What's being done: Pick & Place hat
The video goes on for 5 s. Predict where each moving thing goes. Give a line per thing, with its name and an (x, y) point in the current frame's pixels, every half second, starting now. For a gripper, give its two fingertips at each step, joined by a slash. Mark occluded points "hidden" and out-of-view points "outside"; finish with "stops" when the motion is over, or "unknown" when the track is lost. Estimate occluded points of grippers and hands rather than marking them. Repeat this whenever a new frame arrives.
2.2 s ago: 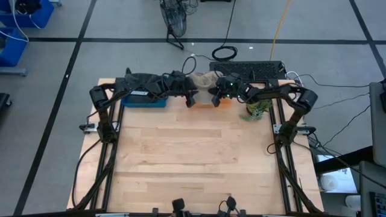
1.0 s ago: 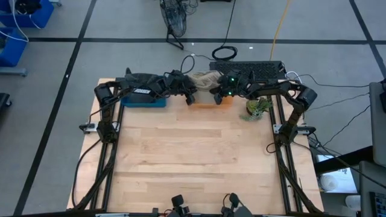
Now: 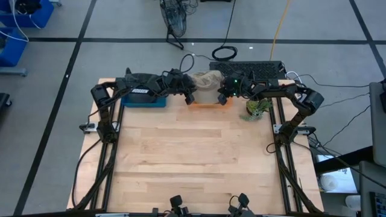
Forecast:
robot's left gripper: (196, 87)/(197, 89) (193, 83)/(194, 85) (194, 89)/(194, 92) (180, 108)/(181, 111) (172, 118)/(173, 121) (172, 116)/(172, 120) (172, 117)/(172, 120) (172, 116)/(172, 119) (171, 117)/(172, 120) (172, 120)/(172, 123) (172, 120)/(172, 123)
robot's right gripper: (217, 90)/(217, 90) (219, 86)/(219, 86) (226, 90)/(226, 90) (233, 108)/(233, 108) (234, 116)/(234, 116) (234, 123)/(234, 123) (235, 124)/(235, 124) stops

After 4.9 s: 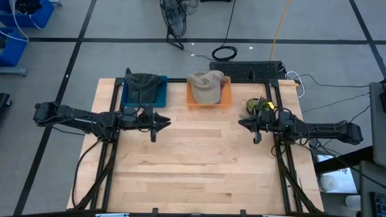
robot's left gripper: (172, 120)/(172, 123) (171, 119)/(172, 122) (171, 121)/(172, 124) (171, 121)/(172, 124) (171, 122)/(172, 125) (171, 125)/(172, 128) (167, 128)/(168, 131) (159, 133)/(158, 136) (157, 129)/(157, 130) stops

